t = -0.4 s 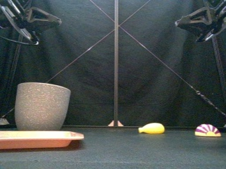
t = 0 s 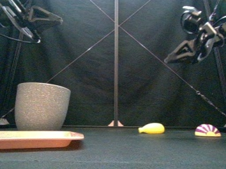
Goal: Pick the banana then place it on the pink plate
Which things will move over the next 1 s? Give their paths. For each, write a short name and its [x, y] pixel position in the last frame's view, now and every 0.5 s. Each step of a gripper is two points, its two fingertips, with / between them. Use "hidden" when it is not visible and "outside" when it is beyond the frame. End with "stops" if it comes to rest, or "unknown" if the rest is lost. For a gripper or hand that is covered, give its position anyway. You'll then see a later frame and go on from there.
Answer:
right gripper: [165, 60]/[166, 62] [157, 83]/[159, 89] [154, 105]/[153, 111]

